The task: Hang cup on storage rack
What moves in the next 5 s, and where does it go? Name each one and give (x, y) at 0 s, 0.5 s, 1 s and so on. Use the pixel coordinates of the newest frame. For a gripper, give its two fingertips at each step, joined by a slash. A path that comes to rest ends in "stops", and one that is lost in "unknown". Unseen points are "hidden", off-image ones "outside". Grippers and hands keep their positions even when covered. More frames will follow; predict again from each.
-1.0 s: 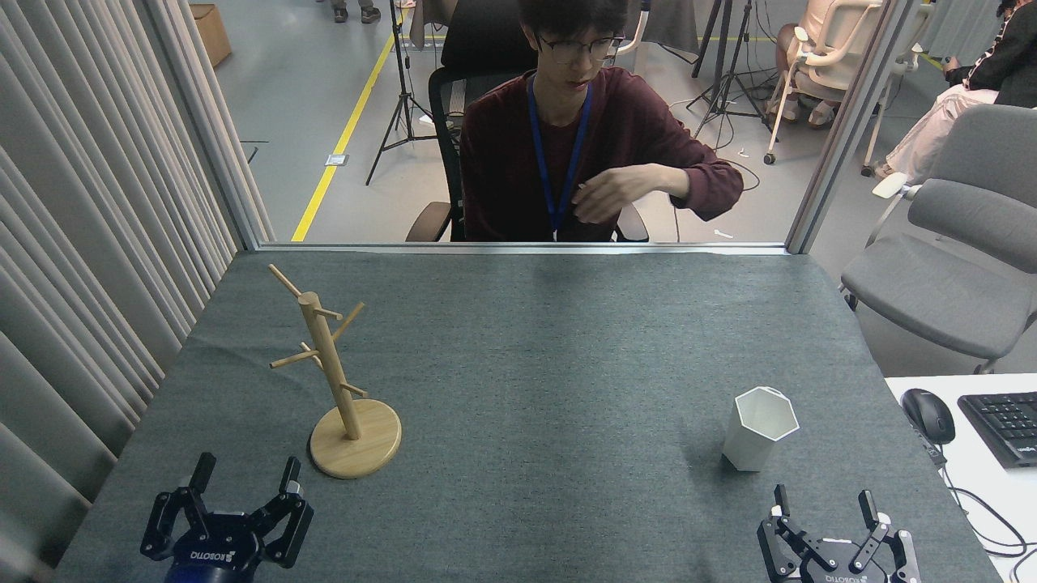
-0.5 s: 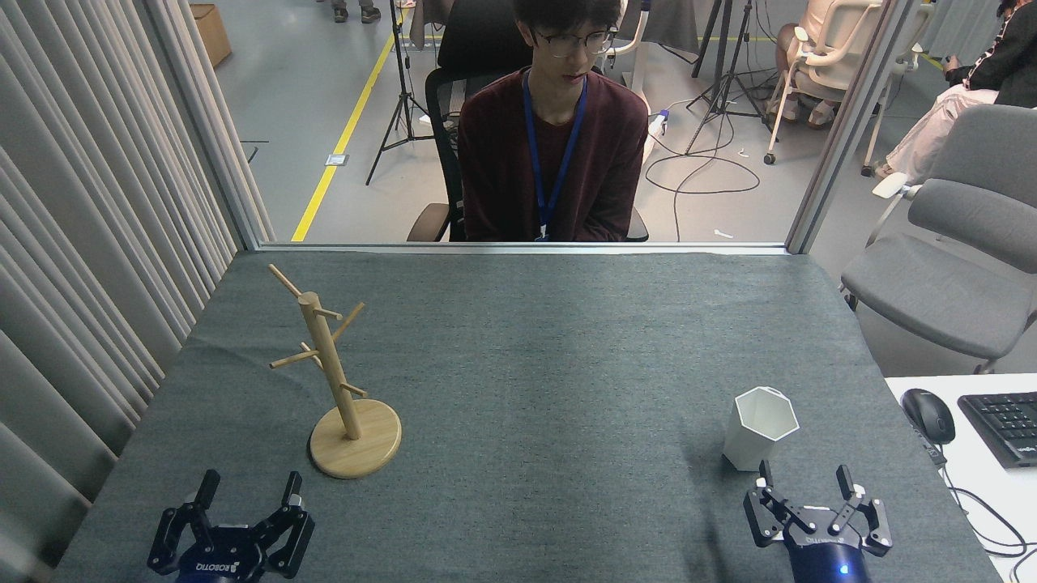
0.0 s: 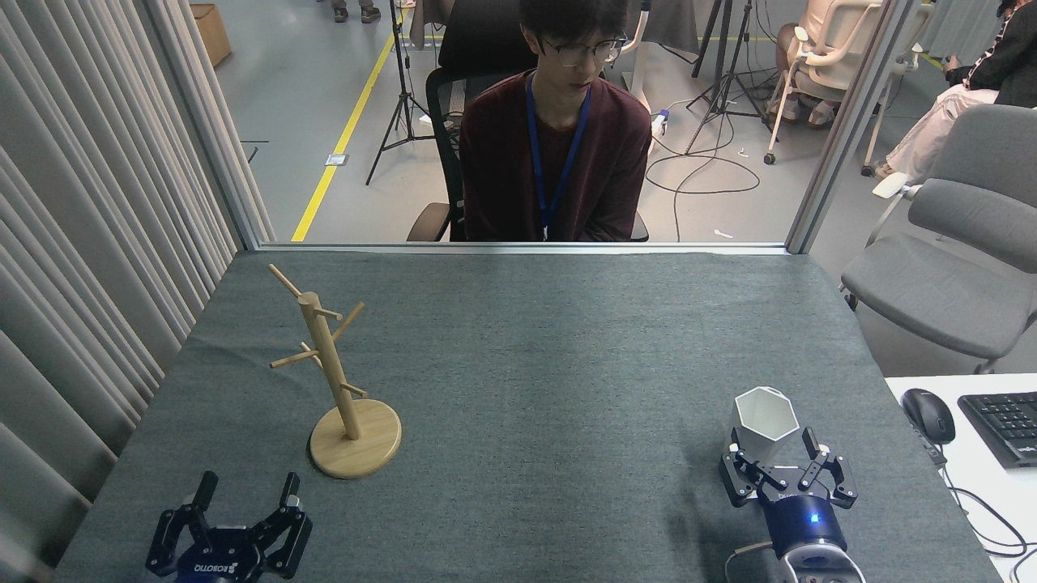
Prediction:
white hexagonal cup: (758, 429) (760, 429) (704, 387) (579, 408) (507, 447) (477, 480) (478, 478) (472, 473) (369, 450) (232, 406) (249, 393)
robot's left gripper: (217, 470)/(292, 470) (215, 471)/(291, 471) (250, 447)/(326, 456) (430, 473)/(495, 511) (449, 469)/(514, 508) (448, 449)/(516, 488) (468, 443)/(510, 467) (464, 442)/(506, 466) (360, 429)/(405, 442) (198, 388)/(247, 393) (221, 374)/(266, 384)
robot's right gripper: (801, 429)/(736, 431) (792, 426)/(730, 427) (745, 390)/(709, 394) (583, 393)/(542, 412) (512, 441)/(469, 465) (489, 471)/(446, 498) (500, 473)/(436, 513) (534, 416)/(447, 455) (768, 426)/(700, 419) stops

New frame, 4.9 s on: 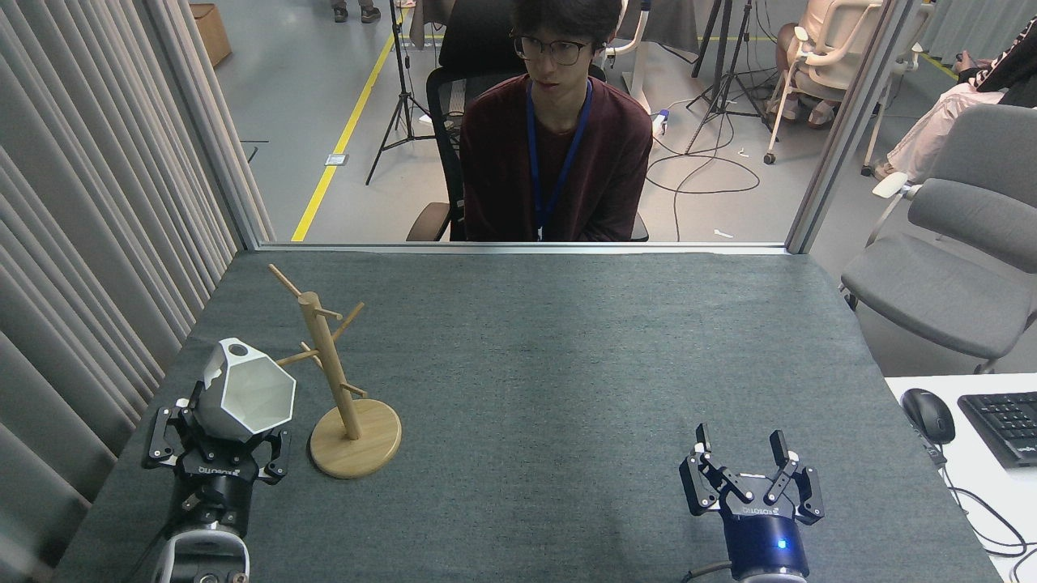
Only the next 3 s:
white hexagonal cup: (243, 392) (275, 395) (289, 392) (279, 396) (262, 387) (275, 389) (280, 394)
robot's left gripper: (215, 375)/(260, 385) (246, 377)/(289, 390) (253, 372)/(319, 393) (245, 381)/(314, 400) (185, 414)/(267, 424) (212, 414)/(293, 423) (254, 418)/(331, 428)

